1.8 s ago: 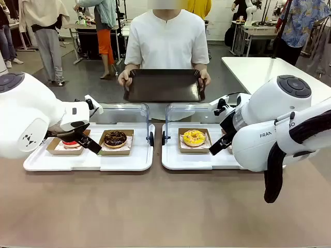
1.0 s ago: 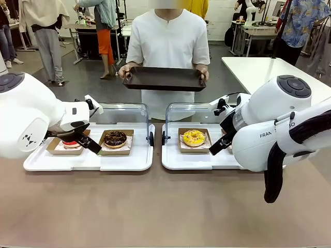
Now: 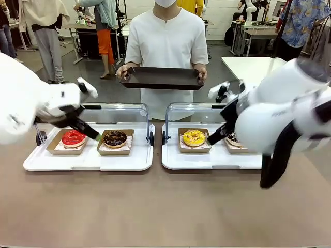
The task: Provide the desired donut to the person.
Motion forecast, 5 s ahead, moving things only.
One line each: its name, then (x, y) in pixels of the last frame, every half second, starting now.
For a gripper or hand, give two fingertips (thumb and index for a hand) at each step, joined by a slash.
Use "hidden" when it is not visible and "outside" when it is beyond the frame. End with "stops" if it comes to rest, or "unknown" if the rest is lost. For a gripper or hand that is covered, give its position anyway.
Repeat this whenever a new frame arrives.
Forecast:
black serving tray: (162, 79) (162, 78) (165, 78) (167, 79) (165, 79) (161, 77) (157, 74) (153, 73) stops
hand on the left: (126, 71)/(124, 77) (127, 70)/(124, 76) (130, 70)/(128, 76) (131, 70)/(129, 76) (129, 71)/(127, 77) (125, 69)/(123, 75) (120, 65)/(118, 73) (116, 64)/(114, 73) (116, 66)/(114, 74) stops
hand on the right: (201, 71)/(201, 78) (201, 71)/(201, 77) (204, 72)/(204, 78) (205, 72)/(205, 79) (203, 72)/(203, 78) (200, 69)/(200, 77) (197, 66)/(197, 74) (196, 64)/(195, 72) stops
robot's left gripper: (100, 139)/(83, 128) (58, 102)/(47, 93) (53, 97)/(42, 88) (41, 79)/(45, 78) outside/(26, 65) outside/(9, 60) outside/(0, 69) outside outside stops
robot's right gripper: (225, 131)/(208, 142) (267, 98)/(252, 112) (274, 98)/(259, 113) (276, 85)/(276, 93) (294, 67)/(318, 65) (302, 83)/(318, 89) (313, 79)/(328, 85) (328, 79)/outside outside stops

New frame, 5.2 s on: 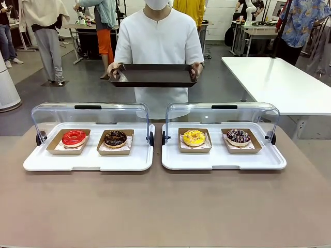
hand on the right: (195, 66)/(194, 75) (202, 63)/(204, 74) (212, 53)/(216, 56) (221, 58)/(224, 66) (229, 63)/(233, 77) (238, 68)/(242, 88) (238, 69)/(242, 90) (238, 70)/(242, 92) (237, 72)/(242, 95) stops
robot's right gripper: outside outside outside outside outside outside (311, 90)/(320, 98) (282, 116)/(294, 129) (280, 137)/(292, 152) (279, 137)/(292, 152) (273, 133)/(285, 150)

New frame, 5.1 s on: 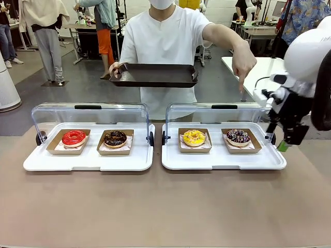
chocolate donut with pastel sprinkles in cardboard box: (241, 141) (241, 141) (241, 141) (241, 141) (241, 141) (241, 141) (241, 141) (242, 141) (243, 143) (247, 138) (251, 131)
hand on the right: (235, 72)/(241, 93) (235, 73)/(241, 95) (235, 73)/(241, 96) (235, 73)/(241, 96) (235, 73)/(240, 96) (234, 74)/(240, 96) (234, 74)/(240, 96) (235, 73)/(241, 95) (237, 73)/(242, 94) (235, 66)/(240, 80) (233, 58)/(238, 62)
robot's right gripper: (269, 134)/(280, 151) (257, 147)/(265, 163) (255, 142)/(261, 157) (254, 142)/(261, 157) (252, 145)/(257, 159) (250, 144)/(255, 158) (249, 150)/(253, 158) (251, 155)/(251, 156) (251, 155)/(251, 156) (252, 153)/(252, 153) (261, 139)/(261, 139)

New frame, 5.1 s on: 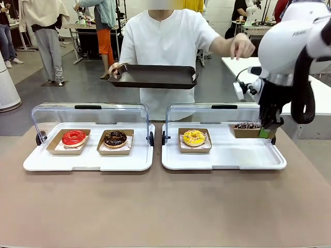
black serving tray: (153, 77) (156, 77) (161, 78) (173, 87) (174, 91) (172, 91) stops
chocolate donut with pastel sprinkles in cardboard box: (252, 130) (261, 100) (260, 91) (259, 89) (259, 88) (259, 88) (259, 88) (242, 69) (219, 72) (194, 82) (199, 86)
hand on the left: (119, 67)/(115, 74) (121, 68)/(117, 76) (122, 69)/(120, 78) (126, 76)/(125, 86) (124, 78)/(123, 89) (123, 79)/(122, 90) stops
hand on the right: (232, 57)/(237, 59) (202, 71)/(201, 79) (202, 69)/(204, 78) (214, 76)/(217, 85) (216, 80)/(220, 89) (215, 80)/(219, 89) (214, 80)/(218, 90) (214, 81)/(219, 90) stops
robot's right gripper: (263, 135)/(263, 136) (273, 104)/(273, 104) (268, 95)/(269, 95) (270, 92)/(270, 92) (270, 93)/(270, 93) (270, 93)/(270, 93) (270, 93)/(270, 93) (257, 75)/(257, 75) (214, 73)/(214, 74) (202, 88)/(202, 88) (206, 92)/(206, 92)

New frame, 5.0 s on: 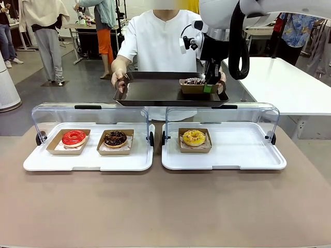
black serving tray: (171, 89) (170, 89) (170, 89) (170, 89) (170, 89) (167, 85) (156, 79) (152, 78) (153, 78) (155, 77) (156, 77)
chocolate donut with pastel sprinkles in cardboard box: (199, 86) (199, 86) (200, 87) (200, 88) (200, 87) (197, 83) (185, 78) (181, 76) stops
hand on the left: (122, 78)/(121, 88) (121, 78)/(120, 88) (121, 78)/(120, 88) (121, 78)/(121, 88) (122, 77)/(121, 87) (119, 74)/(118, 84) (111, 68)/(110, 77) (108, 68)/(107, 76) (112, 68)/(110, 76) (116, 67)/(114, 75) (121, 67)/(119, 75)
hand on the right: (216, 79)/(220, 89) (215, 78)/(219, 88) (215, 78)/(219, 87) (216, 78)/(219, 87) (216, 76)/(219, 86) (212, 72)/(215, 82) (201, 67)/(203, 76) (197, 66)/(199, 75) (196, 67)/(198, 76) (196, 68)/(197, 76) (196, 70)/(196, 77)
robot's right gripper: (206, 92)/(206, 92) (207, 91)/(208, 93) (206, 87)/(207, 94) (207, 82)/(210, 94) (209, 83)/(213, 95) (256, 82)/(267, 95) (285, 88)/(297, 103) (284, 89)/(296, 104) (284, 88)/(297, 104) (279, 86)/(292, 101) (307, 60)/(325, 67)

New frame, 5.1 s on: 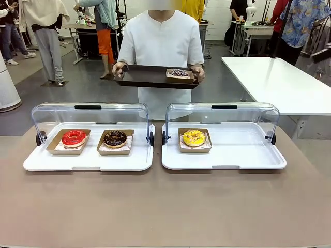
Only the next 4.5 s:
hand on the right: (195, 70)/(195, 78) (204, 58)/(207, 62) (207, 57)/(209, 65) (202, 71)/(199, 89) (199, 78)/(197, 98) (197, 79)/(196, 98) stops
robot's right gripper: (316, 62)/outside outside (329, 94)/outside (330, 95)/outside (330, 95)/outside (330, 95)/outside (322, 86)/outside (267, 69)/(286, 83) (225, 113)/(238, 127) (215, 120)/(227, 137)

